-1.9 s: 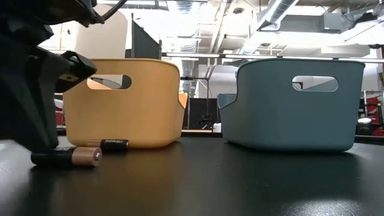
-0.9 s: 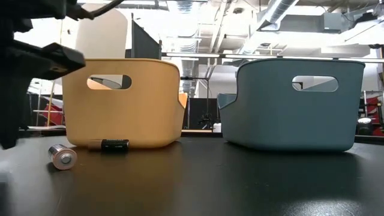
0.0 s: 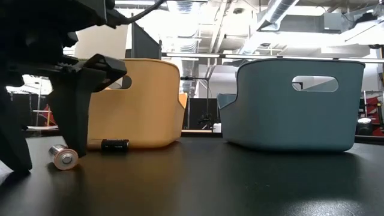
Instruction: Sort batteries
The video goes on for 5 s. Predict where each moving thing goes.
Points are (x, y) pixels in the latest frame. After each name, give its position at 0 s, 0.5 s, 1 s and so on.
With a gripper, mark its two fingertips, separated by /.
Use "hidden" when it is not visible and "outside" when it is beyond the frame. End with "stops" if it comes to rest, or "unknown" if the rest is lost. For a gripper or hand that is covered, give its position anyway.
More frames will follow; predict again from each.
black and copper battery: (64, 157) (47, 159) (73, 110) (134, 28) hidden hidden hidden hidden hidden hidden hidden
black and copper battery: (109, 145) (109, 145) (109, 145) (109, 145) (109, 145) (109, 145) (109, 145) (109, 145) (109, 145) (113, 145) (116, 144)
orange plastic bin: (124, 103) (124, 103) (124, 101) (124, 104) (124, 104) (128, 105) (132, 106) (140, 109) stops
left gripper: (25, 170)/(80, 155) (29, 168)/(57, 160) (61, 118)/(79, 114) (134, 32)/(139, 28) (134, 54)/(141, 52) (109, 89)/(123, 84) (84, 124)/(105, 116) (76, 137)/(98, 128) (98, 134)/(112, 126) (104, 139)/(117, 130) (110, 144)/(122, 133)

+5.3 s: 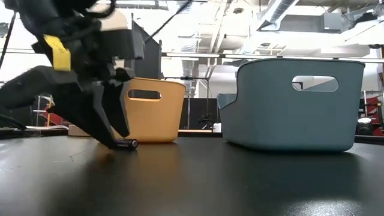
black and copper battery: (119, 143) (117, 144) (107, 144) (94, 145) (125, 94) (145, 41) hidden hidden hidden hidden hidden
orange plastic bin: (140, 109) (140, 109) (140, 109) (140, 109) (140, 109) (140, 109) (140, 109) (140, 109) (140, 109) (156, 108) (162, 107)
left gripper: (113, 148)/(125, 136) (116, 149)/(128, 145) (112, 150)/(121, 146) (105, 151)/(112, 148) (132, 97)/(138, 94) (152, 42)/(155, 40) (149, 65)/(152, 62) (136, 77)/(142, 76) (130, 97)/(135, 94) (135, 94)/(140, 92) (143, 92)/(147, 90)

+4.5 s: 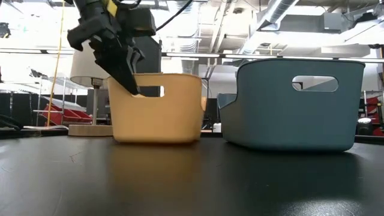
orange plastic bin: (156, 108) (162, 107) (168, 106) (174, 104) stops
left gripper: (135, 94)/(140, 92) (143, 92)/(147, 90) (150, 90)/(154, 88) (158, 88)/(161, 85) (159, 87)/(162, 83) (161, 85)/(164, 81) outside outside (98, 6)/(99, 5) (96, 24)/(98, 22) (99, 42)/(100, 39)
right gripper: outside outside outside outside outside outside outside outside outside (291, 15)/(290, 13) (314, 40)/(313, 37)

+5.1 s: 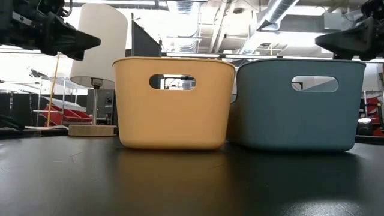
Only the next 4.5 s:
left gripper: (100, 43)/(101, 40) (95, 39)/(96, 37) (95, 34)/(96, 31) (100, 44)/(101, 42) (100, 48)/(101, 46) (100, 54)/(101, 52) (100, 67)/(101, 64) stops
right gripper: (316, 42)/(315, 40) (315, 45)/(314, 43) (315, 45)/(314, 43) (319, 43)/(317, 40) (316, 43)/(315, 40) (312, 45)/(311, 42) (307, 54)/(306, 52) stops

